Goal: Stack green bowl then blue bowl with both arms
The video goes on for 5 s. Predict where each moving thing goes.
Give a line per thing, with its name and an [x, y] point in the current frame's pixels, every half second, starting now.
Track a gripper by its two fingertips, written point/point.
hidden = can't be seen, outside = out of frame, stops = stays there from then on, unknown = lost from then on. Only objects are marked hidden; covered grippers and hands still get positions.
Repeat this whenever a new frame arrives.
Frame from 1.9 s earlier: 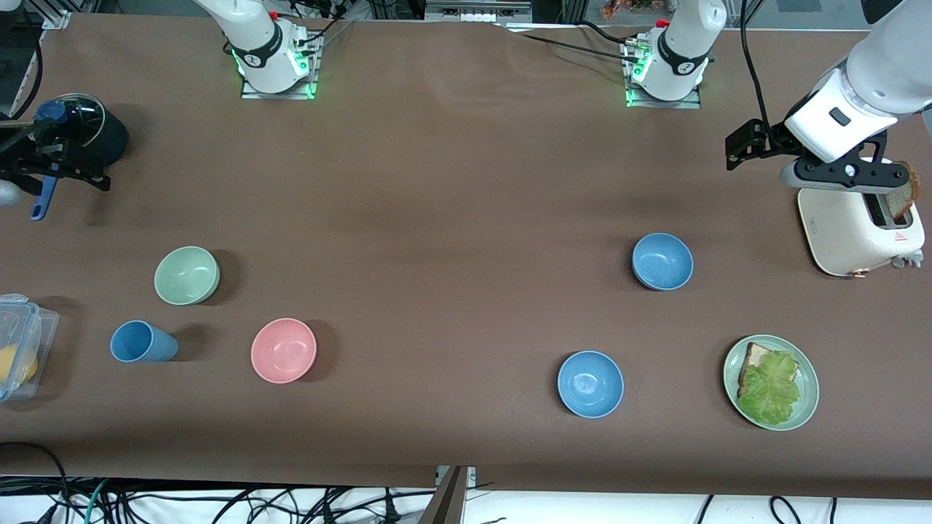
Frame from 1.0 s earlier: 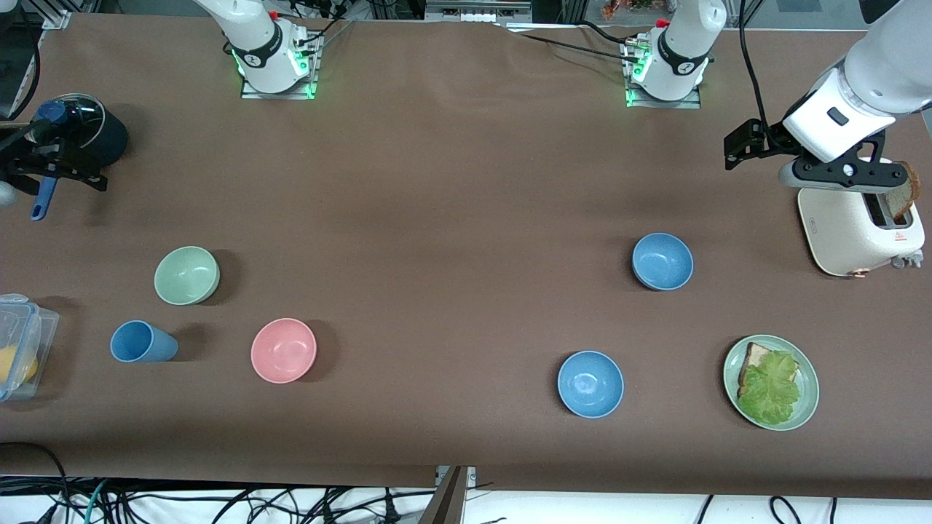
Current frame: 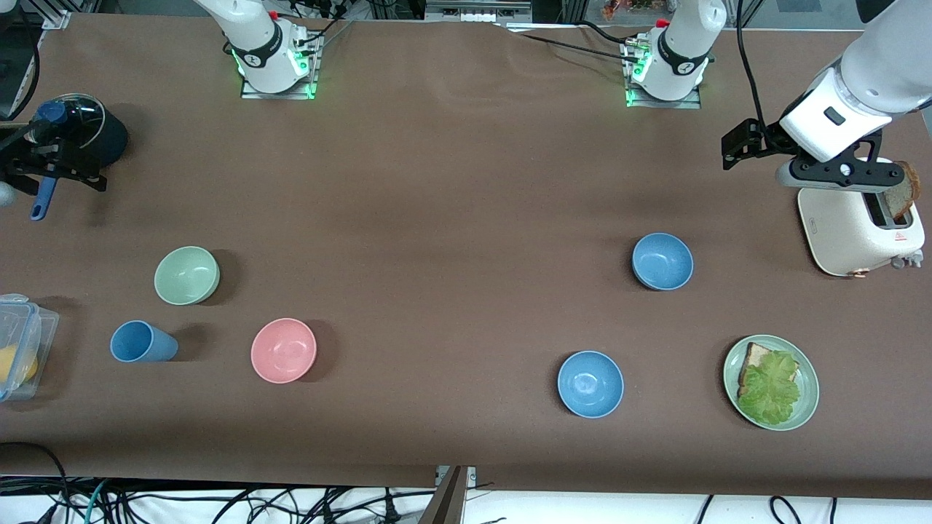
robot's right gripper: [39, 190]/[102, 186] [40, 190]/[102, 186] [39, 190]/[101, 187] [40, 191]/[102, 187] [62, 210]/[119, 206] [75, 239]/[124, 239] [106, 265]/[150, 265] [123, 274]/[164, 274] [130, 273]/[169, 273] [138, 274]/[173, 274] [158, 275]/[168, 274]

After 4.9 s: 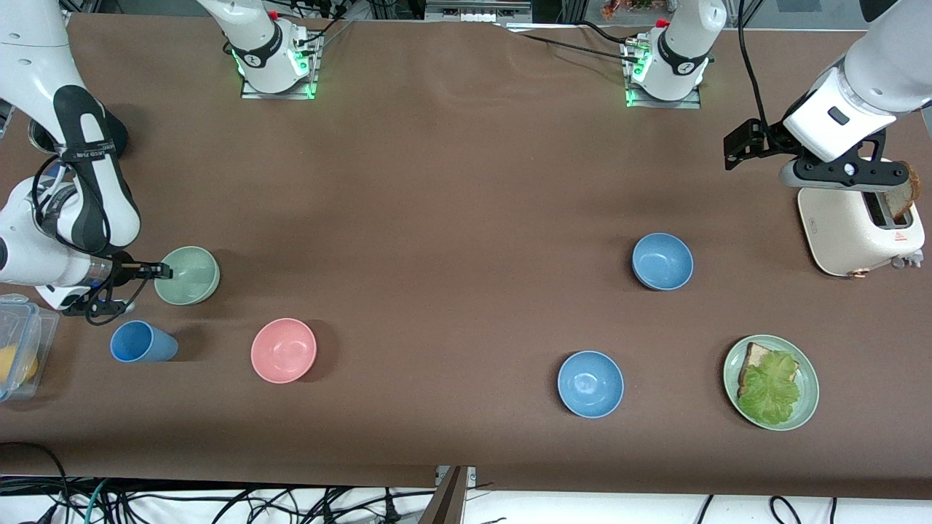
green bowl: [186, 275] [215, 272] [244, 269] [292, 262] [373, 251] [417, 249] [436, 247] [454, 245] [465, 245] stops
robot's right gripper: [154, 274]/[171, 274] [163, 275]/[165, 275] [193, 273]/[195, 273] [265, 262]/[266, 263] [346, 244]/[347, 244] [393, 239]/[395, 239] [418, 235]/[420, 236] [437, 234]/[438, 234] [440, 234]/[443, 235] [425, 237]/[453, 249] [345, 252]/[389, 258]

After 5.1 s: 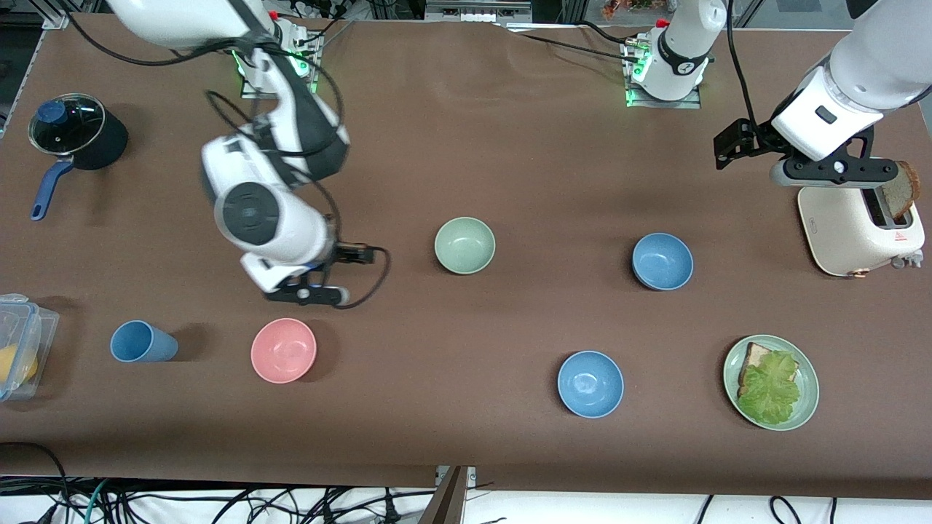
blue bowl: [663, 262] [663, 262] [663, 262] [663, 262] [662, 262] [659, 261] [657, 261] [634, 247] [583, 228] [495, 218] [466, 231]
robot's left gripper: [720, 163]/[777, 165] [719, 163]/[777, 166] [692, 206]/[743, 209] [679, 253]/[723, 258] [670, 257]/[709, 264] [672, 261]/[694, 266] [682, 265]/[684, 266] [694, 262]/[696, 262] [618, 238]/[620, 238] [515, 214]/[517, 215] [496, 239]/[498, 239]
robot's right gripper: [318, 256]/[363, 259] [207, 251]/[256, 248] [122, 209]/[179, 206] [107, 201]/[167, 198] [75, 195]/[138, 192] [52, 194]/[116, 192] stops

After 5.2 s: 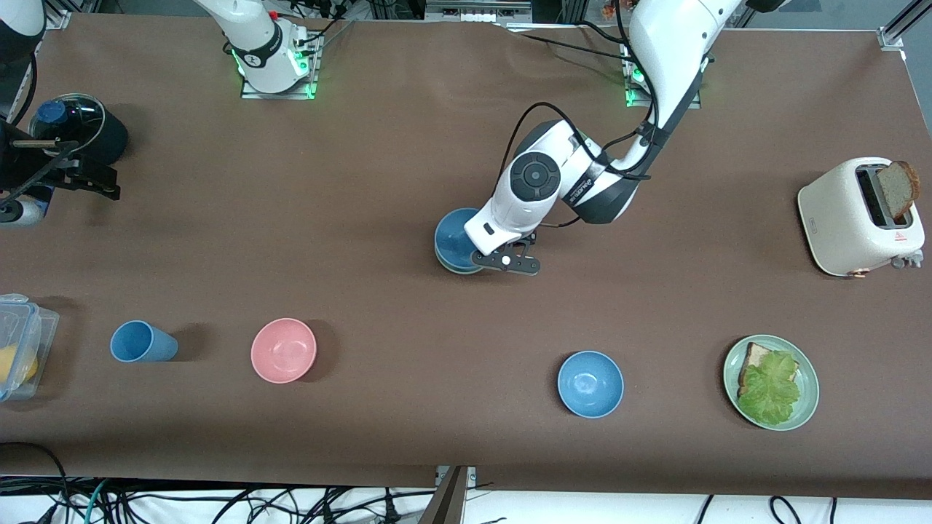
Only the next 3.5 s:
robot's left gripper: [495, 242]/[497, 242] [494, 242]/[496, 242] [483, 240]/[501, 243] [493, 237]/[537, 241] [580, 213]/[634, 212] [717, 197]/[777, 204] [775, 192]/[834, 196] [801, 194]/[859, 194]

